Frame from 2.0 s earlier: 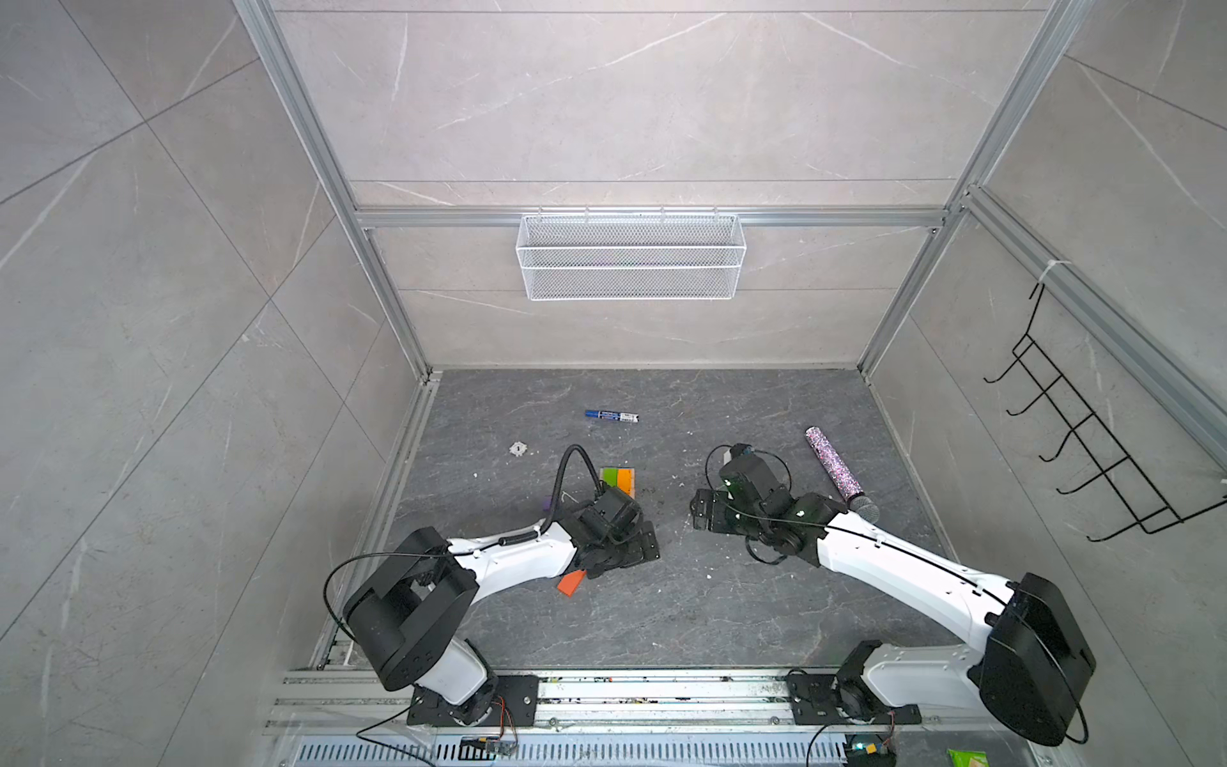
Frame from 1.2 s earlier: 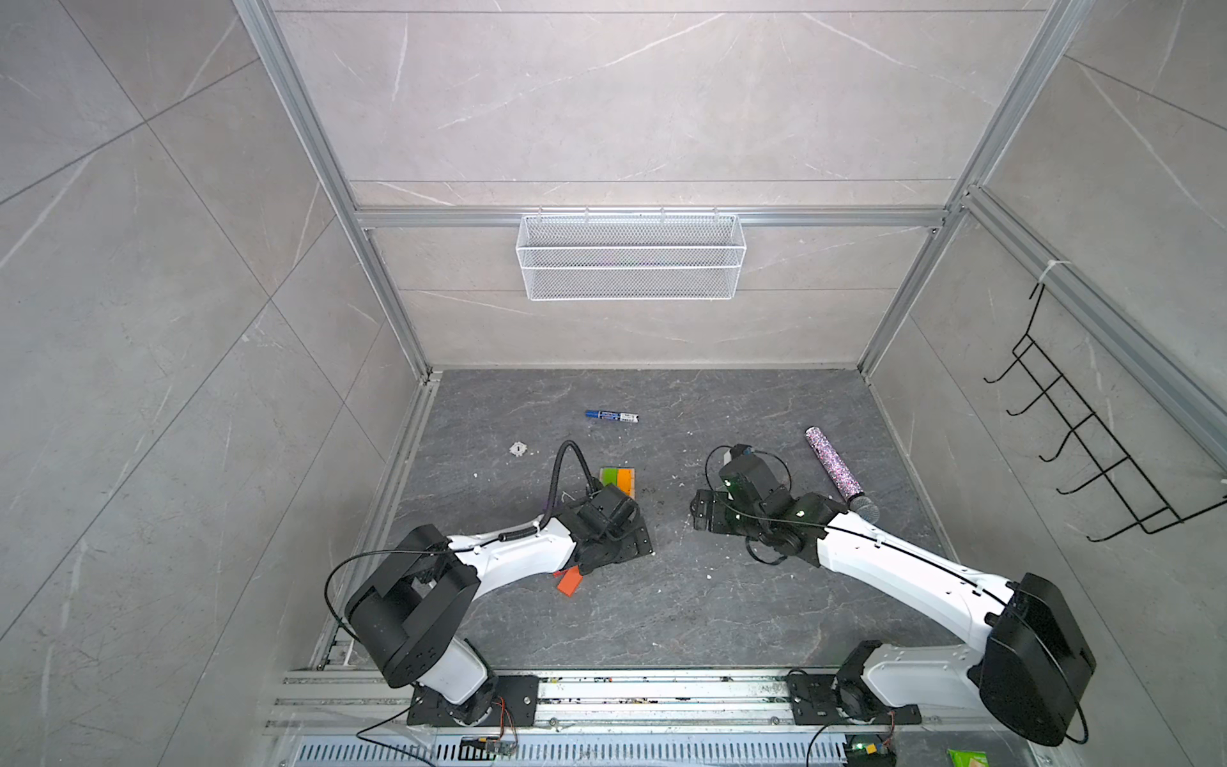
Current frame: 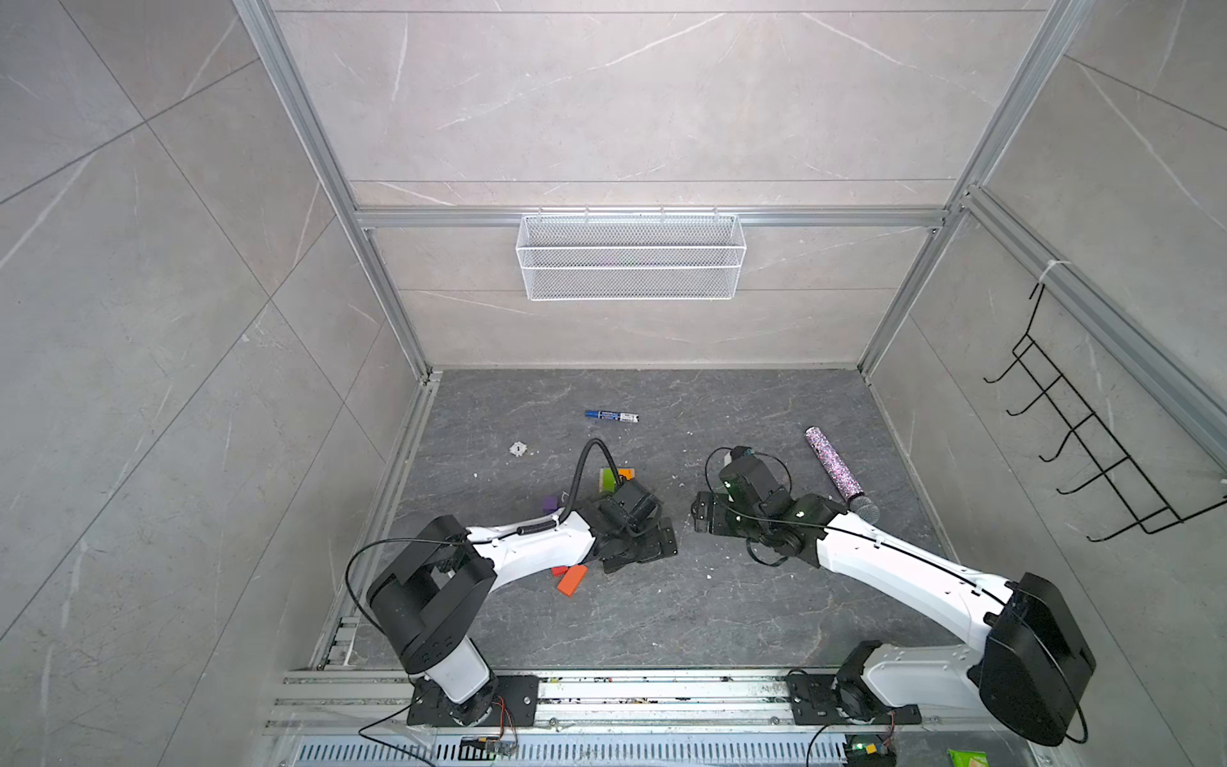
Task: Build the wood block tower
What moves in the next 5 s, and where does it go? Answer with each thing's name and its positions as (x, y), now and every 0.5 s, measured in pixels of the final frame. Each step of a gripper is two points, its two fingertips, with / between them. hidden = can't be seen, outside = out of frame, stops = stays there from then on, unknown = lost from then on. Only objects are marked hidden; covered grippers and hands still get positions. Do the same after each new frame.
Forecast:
robot's left gripper: (631, 556)/(674, 544) (619, 555)/(662, 543) (599, 548)/(641, 533) (585, 548)/(628, 535) (573, 542)/(619, 533) (572, 541)/(616, 529) (574, 536)/(613, 525) (577, 532)/(605, 524) (576, 529)/(604, 525) (591, 480)/(620, 480) (602, 468)/(630, 470)

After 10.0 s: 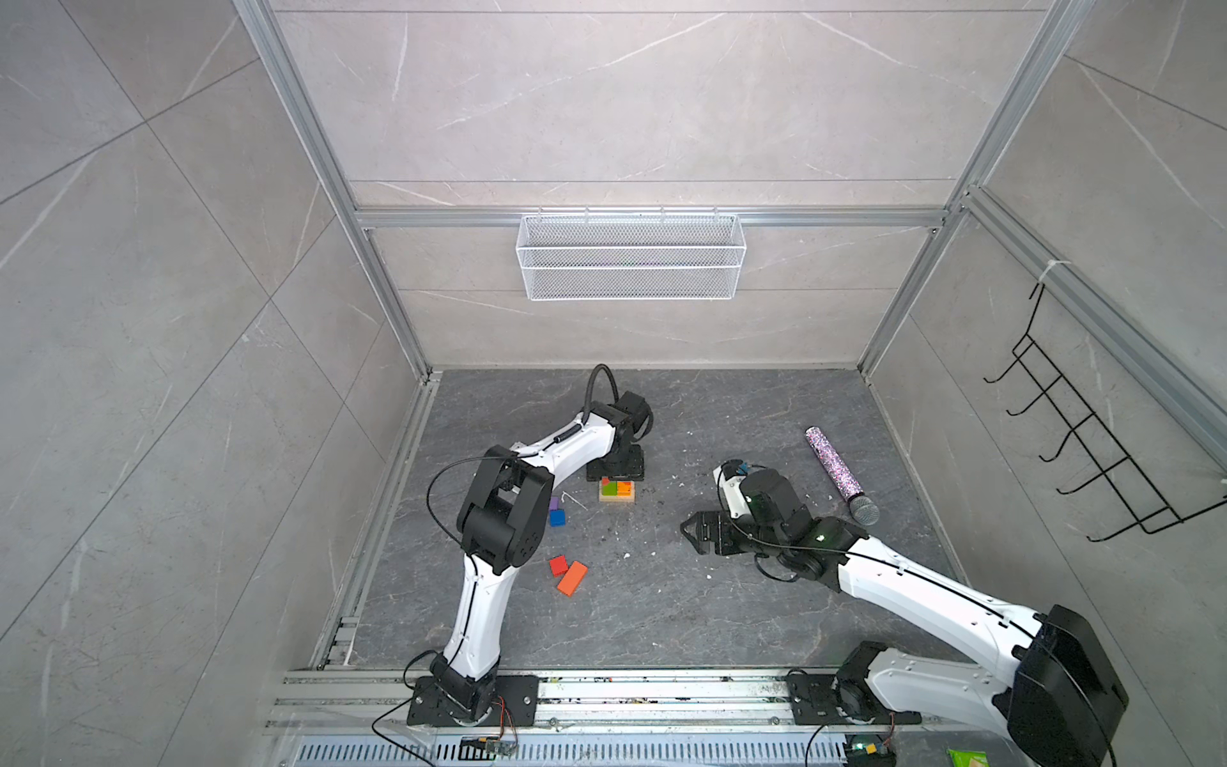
robot's left gripper: (602, 474)/(633, 473) (598, 472)/(638, 471) (593, 458)/(636, 456) (569, 495)/(614, 486) (558, 553)/(595, 522) (558, 587)/(587, 549) (559, 593)/(585, 556) (561, 596)/(586, 559) (562, 597)/(585, 562) (563, 596)/(584, 566) (567, 585)/(589, 564)

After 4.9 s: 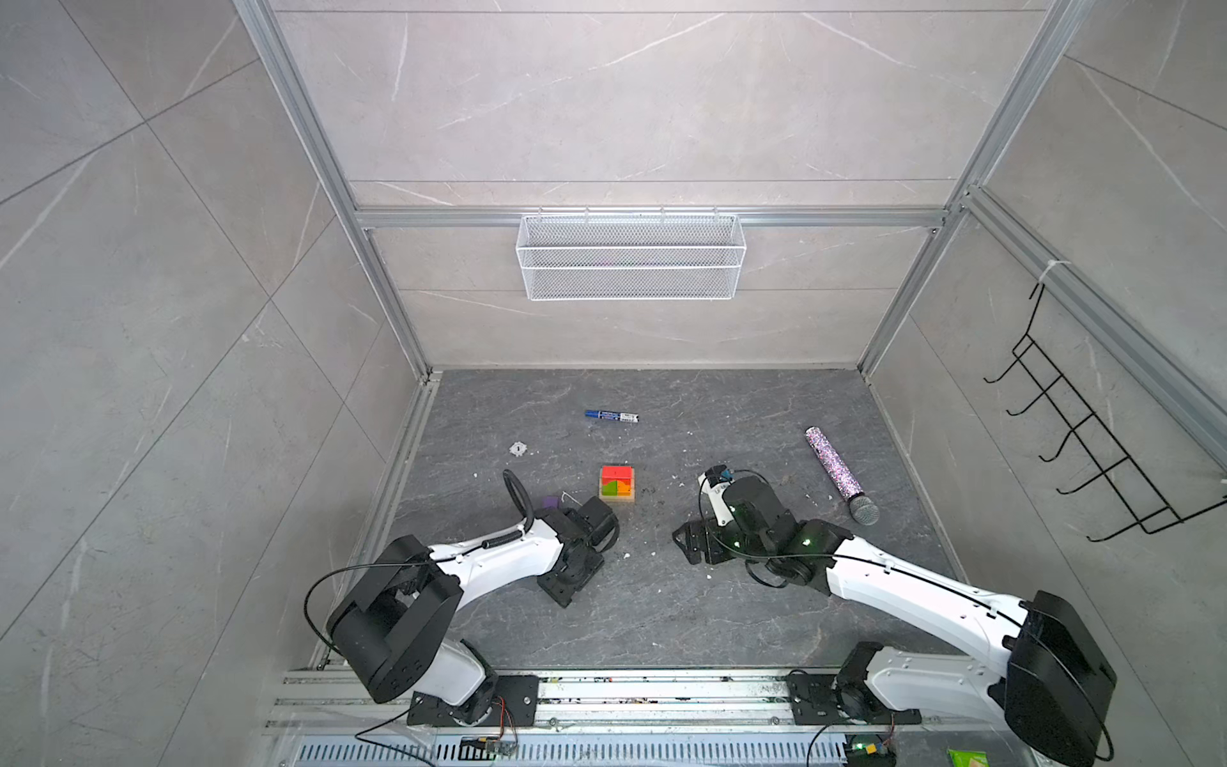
robot's left gripper: (563, 592)/(584, 568) (578, 563)/(604, 551) (575, 555)/(603, 551) (560, 553)/(599, 550) (568, 554)/(602, 548) (573, 553)/(600, 546) (573, 542)/(601, 539) (586, 495)/(615, 496) (595, 467)/(623, 469) stops

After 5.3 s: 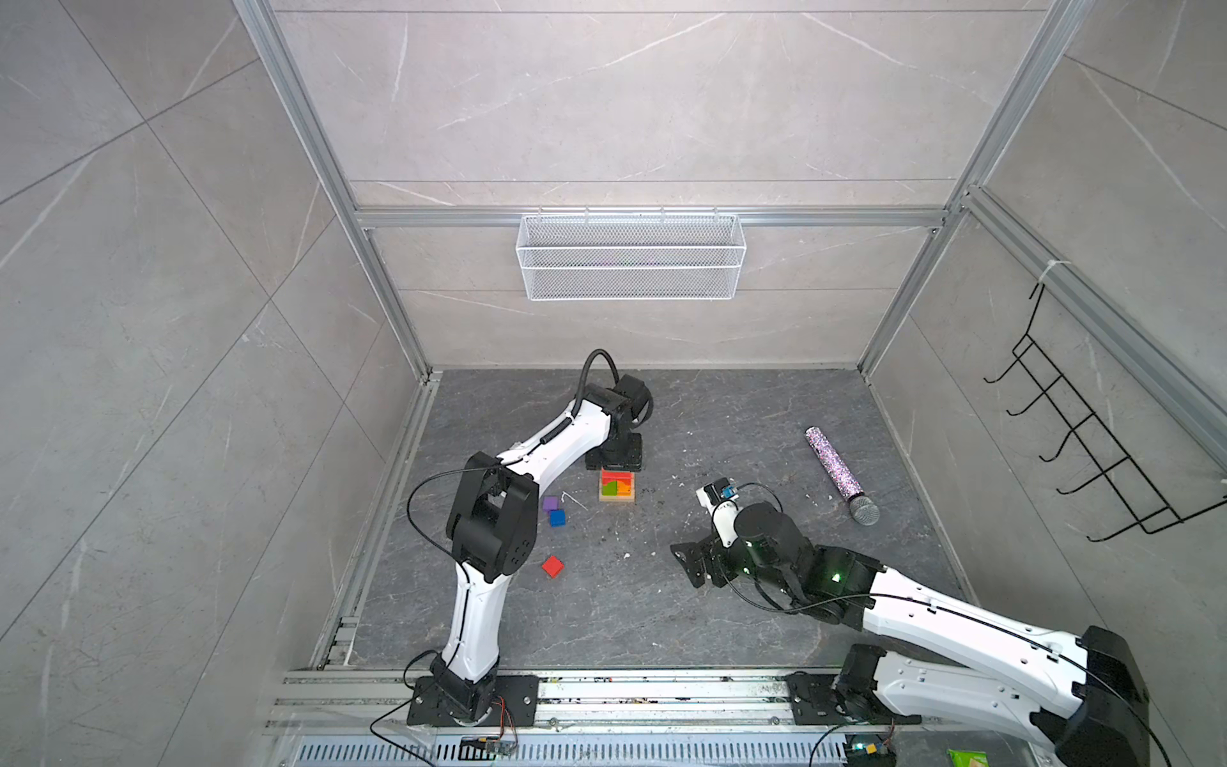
robot's left gripper: (605, 464)/(631, 464) (604, 468)/(631, 469) (604, 468)/(630, 469) (603, 468)/(630, 469) (599, 466)/(638, 468) (596, 463)/(636, 465) (555, 503)/(597, 496) (530, 571)/(564, 548) (543, 577)/(567, 552) stops

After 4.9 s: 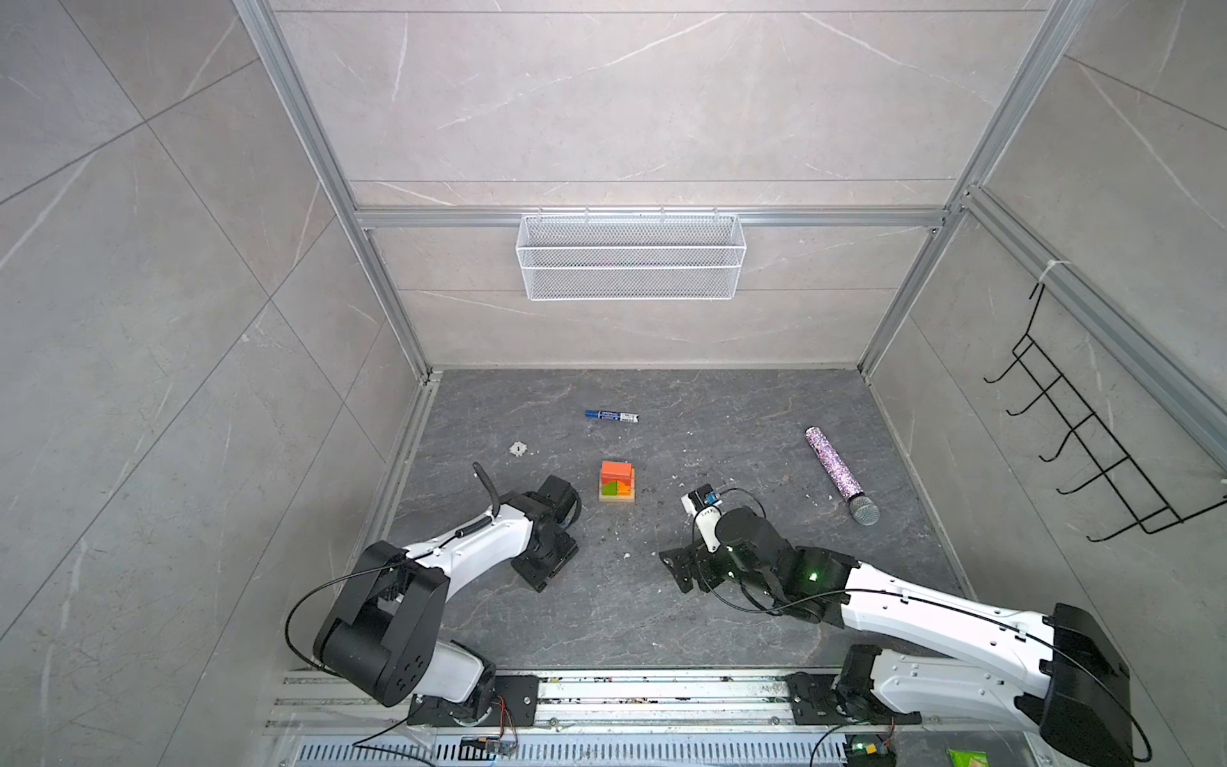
robot's left gripper: (543, 580)/(562, 558) (543, 578)/(560, 560) (547, 573)/(558, 563) (554, 554)/(566, 548) (562, 507)/(576, 503) (578, 472)/(591, 469) (595, 458)/(608, 457) (611, 454)/(624, 454) stops

